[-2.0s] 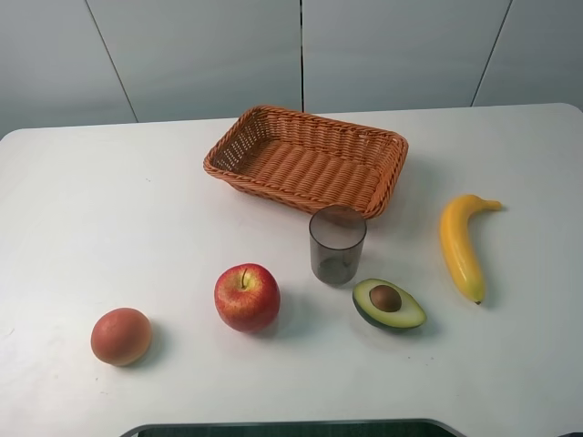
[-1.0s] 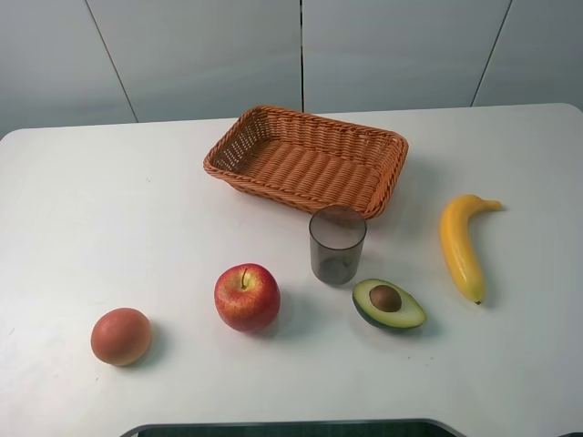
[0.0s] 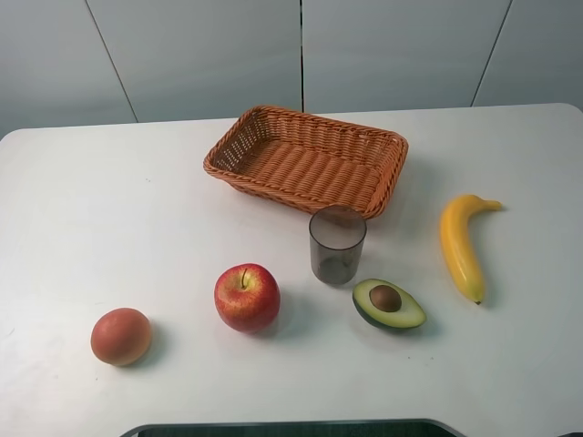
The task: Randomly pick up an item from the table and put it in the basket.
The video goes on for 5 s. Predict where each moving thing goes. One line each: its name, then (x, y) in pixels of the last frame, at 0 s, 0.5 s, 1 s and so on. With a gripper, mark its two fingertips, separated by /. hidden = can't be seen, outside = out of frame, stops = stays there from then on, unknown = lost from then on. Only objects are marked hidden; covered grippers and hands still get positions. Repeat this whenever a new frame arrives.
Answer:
red apple: (247, 298) (247, 298) (247, 298) (247, 298) (247, 298) (247, 298) (247, 298) (247, 297) (248, 296) (247, 287) (234, 235)
black robot gripper: outside outside (344, 242)/(435, 242) (250, 295)/(296, 264) (226, 328)/(256, 277) (230, 322)/(259, 271) (236, 330)/(259, 279) (239, 330)/(258, 282) (240, 329)/(258, 283) (235, 321)/(258, 274) (208, 268)/(256, 223)

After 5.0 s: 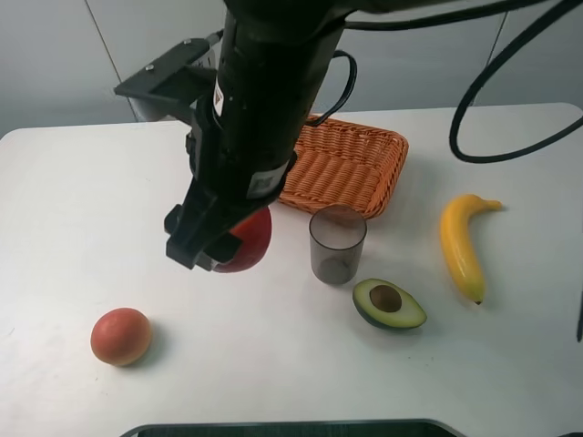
red apple: (234, 235) (278, 175) (343, 130) (378, 97) (366, 118) (354, 139) (339, 142) (323, 141) (317, 141) stops
black robot gripper: (208, 268)/(256, 223) (243, 200)/(308, 160) (311, 144)/(375, 116) (346, 106)/(410, 86) (338, 127)/(394, 109) (330, 148)/(378, 132) (354, 142)/(412, 129) (387, 130)/(459, 121) (427, 131)/(509, 126) outside outside

